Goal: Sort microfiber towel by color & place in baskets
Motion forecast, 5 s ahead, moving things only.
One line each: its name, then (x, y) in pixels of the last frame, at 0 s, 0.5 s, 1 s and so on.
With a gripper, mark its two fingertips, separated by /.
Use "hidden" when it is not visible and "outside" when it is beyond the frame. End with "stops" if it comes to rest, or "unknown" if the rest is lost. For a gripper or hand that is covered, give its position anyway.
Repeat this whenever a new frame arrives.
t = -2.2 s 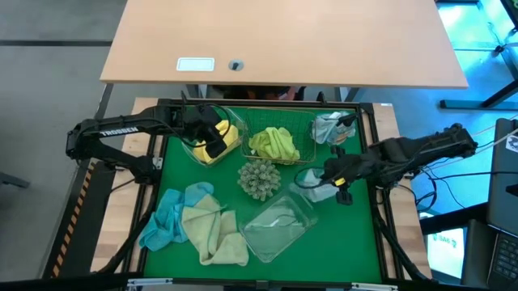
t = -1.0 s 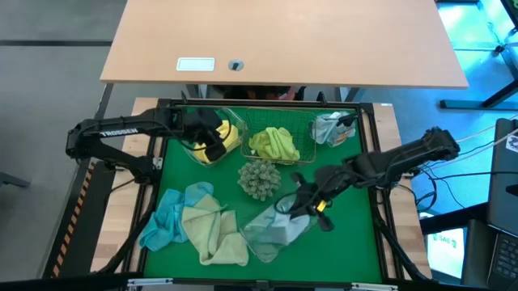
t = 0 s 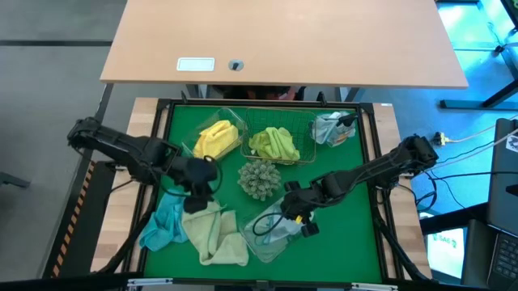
pale green towel: (214, 233) (214, 233) (214, 233) (214, 233) (215, 233) (216, 232) (217, 232) (227, 215) (237, 199) (247, 182) (243, 139)
robot's left gripper: (213, 195)/(213, 201) (206, 210)/(206, 216) (211, 204)/(211, 211) (216, 227)/(214, 234) (213, 233)/(212, 240) (216, 229)/(215, 235) (217, 230)/(217, 231) (220, 225)/(220, 225) (228, 198)/(228, 198) (253, 152)/(253, 152) (248, 99)/(248, 99)

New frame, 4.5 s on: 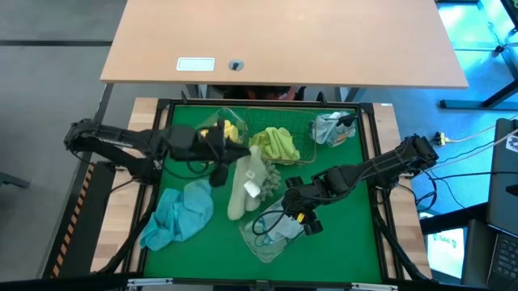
pale green towel: (247, 182) (243, 139) (240, 95) (252, 108) (264, 121) (271, 131) (268, 134) stops
robot's left gripper: (253, 152)/(253, 152) (248, 99)/(248, 99) (234, 60)/(234, 60) (250, 53)/(250, 53) (284, 82)/(284, 82) (268, 117)/(268, 117) (258, 139)/(258, 139) (257, 133)/(258, 137) (261, 124)/(262, 132) (252, 123)/(253, 131) (222, 180)/(222, 187)
robot's right gripper: (292, 220)/(288, 209) (292, 220)/(288, 209) (292, 219)/(288, 208) (292, 219)/(288, 208) (292, 219)/(288, 208) (292, 219)/(288, 208) (292, 219)/(288, 208) (292, 219)/(288, 208) (299, 213)/(295, 202) (309, 201)/(305, 190) (312, 201)/(309, 190)

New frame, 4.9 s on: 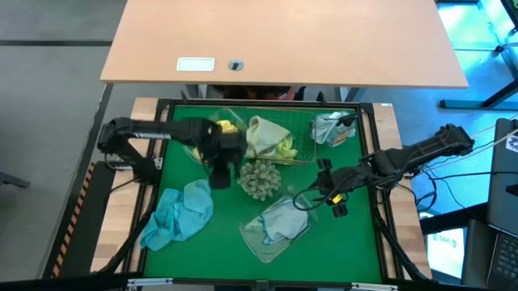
large turquoise towel: (183, 210) (182, 212) (186, 214) (197, 217) (208, 219) (228, 215) (250, 210) (272, 204) (280, 213) (285, 225) (282, 232)
small turquoise towel: (161, 227) (161, 227) (165, 228) (174, 228) (183, 229) (195, 226) (207, 222) (220, 218) (223, 217) stops
robot's left gripper: (227, 170)/(227, 177) (208, 203)/(209, 210) (201, 206)/(202, 213) (207, 211)/(207, 212) (223, 218)/(223, 218) (236, 198)/(236, 198) (250, 179)/(250, 179) (267, 187)/(267, 187) (284, 205)/(284, 205) (281, 233)/(281, 233) (286, 238)/(286, 238)

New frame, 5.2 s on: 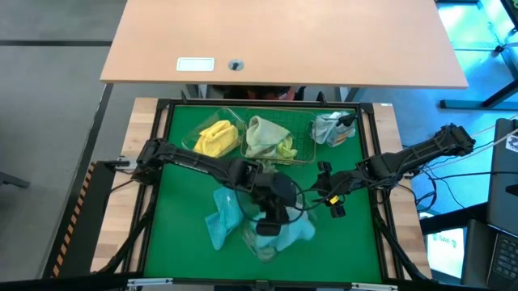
large turquoise towel: (284, 229) (274, 228) stops
robot's left gripper: (287, 223)/(287, 223) (277, 214)/(277, 214) (278, 221)/(278, 223) (280, 218)/(279, 224) (278, 208)/(277, 215) (267, 173)/(266, 182) (247, 157)/(246, 166) (248, 165)/(247, 174) stops
robot's right gripper: (312, 201)/(309, 191) (312, 201)/(309, 191) (312, 201)/(309, 191) (312, 201)/(309, 191) (312, 201)/(309, 191) (306, 192)/(304, 181) (318, 131)/(322, 120) (326, 145)/(329, 135) (322, 147)/(324, 137) stops

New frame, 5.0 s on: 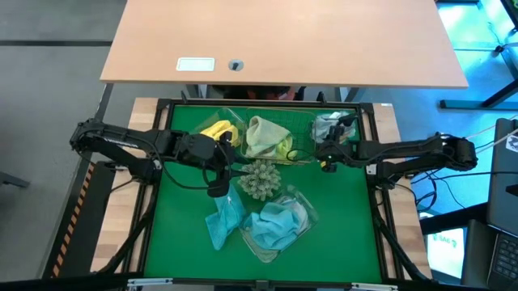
bottle with black cap: (342, 131) (343, 128) (343, 128) (343, 128) (343, 127) (343, 124) (342, 121) (342, 120) (342, 120) (342, 123) (342, 126)
robot's right gripper: (320, 148)/(322, 139) (321, 139)/(323, 131) (319, 140)/(321, 135) (319, 139)/(320, 138) (318, 142)/(321, 134) (319, 141)/(322, 131) (319, 141)/(321, 134) (320, 144)/(321, 141) (320, 143)/(320, 142) (321, 151)/(321, 151) (312, 143)/(312, 143)

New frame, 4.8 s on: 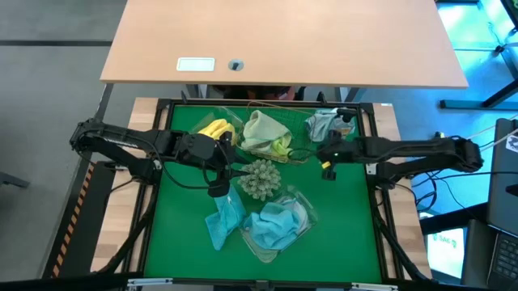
robot's right gripper: (315, 155)/(315, 155) (330, 100)/(330, 100) (360, 70)/(360, 70) (351, 83)/(351, 83) (352, 92)/(352, 92) (348, 90)/(348, 90) (331, 97)/(331, 97) (327, 107)/(327, 107) (326, 110)/(332, 108) (322, 114)/(330, 108) (324, 121)/(331, 115)

